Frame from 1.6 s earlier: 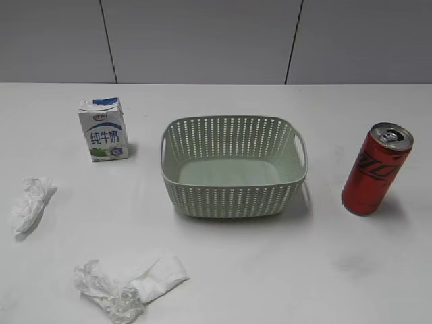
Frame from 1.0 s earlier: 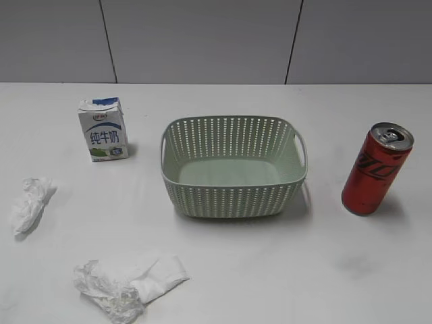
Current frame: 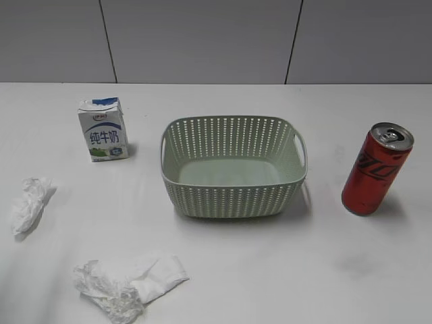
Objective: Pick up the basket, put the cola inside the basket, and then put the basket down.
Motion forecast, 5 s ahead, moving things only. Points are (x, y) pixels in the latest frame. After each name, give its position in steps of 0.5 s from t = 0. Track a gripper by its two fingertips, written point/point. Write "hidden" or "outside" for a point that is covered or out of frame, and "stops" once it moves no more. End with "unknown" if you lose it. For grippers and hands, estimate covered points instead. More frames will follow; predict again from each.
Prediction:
green perforated basket: (234, 167) (234, 167) (233, 167) (233, 167) (233, 167) (231, 166) (225, 160) (199, 164) (192, 169) (192, 172) (192, 174)
robot's left gripper: outside (26, 107)/(63, 103) (125, 108)/(160, 111) (142, 149)/(175, 153) (154, 171)/(181, 172) (167, 173)/(167, 173) (154, 164)/(154, 164) (124, 149)/(124, 149) (112, 173)/(112, 173) (118, 170)/(118, 170) (118, 170)/(118, 170)
robot's right gripper: outside outside outside outside outside outside outside outside outside outside (405, 107)/outside

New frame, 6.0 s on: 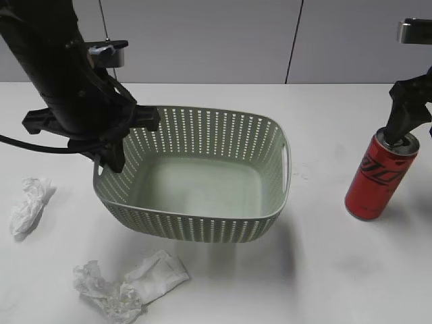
robot's right gripper: (397, 137)/outside outside outside outside outside outside outside outside (393, 126)/outside (381, 144)/(425, 145) (376, 159)/(416, 160)

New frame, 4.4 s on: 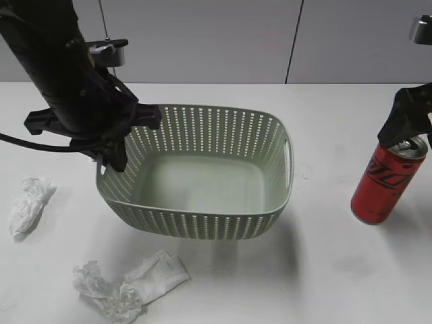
red cola can: (387, 177) (388, 177) (390, 177) (380, 123) (370, 69) (268, 125) (226, 165) (223, 175) (217, 179) (214, 181) (213, 183)
robot's right gripper: (383, 141)/(427, 143) (375, 159)/(417, 160) (382, 163)/(415, 164) (379, 109)/(413, 115) (377, 26)/(412, 32) (226, 96)/(263, 93) (208, 161)/(242, 147) (194, 101)/(238, 86) (304, 40)/(346, 22) (402, 22)/outside outside

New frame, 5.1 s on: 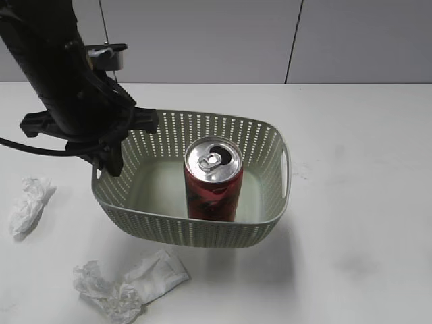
green perforated basket: (192, 178) (192, 178) (193, 176) (210, 155) (232, 152) (236, 164) stops
red cola can: (213, 183) (214, 182) (216, 178) (233, 154) (252, 148) (256, 160) stops
robot's left gripper: (117, 174)/(117, 174) (118, 173)/(118, 173) (118, 173)/(118, 173) (138, 158)/(138, 158) (168, 164)/(168, 164) (169, 169)/(179, 167) (148, 169)/(190, 167) (97, 100)/(141, 108) outside/(31, 36) outside outside

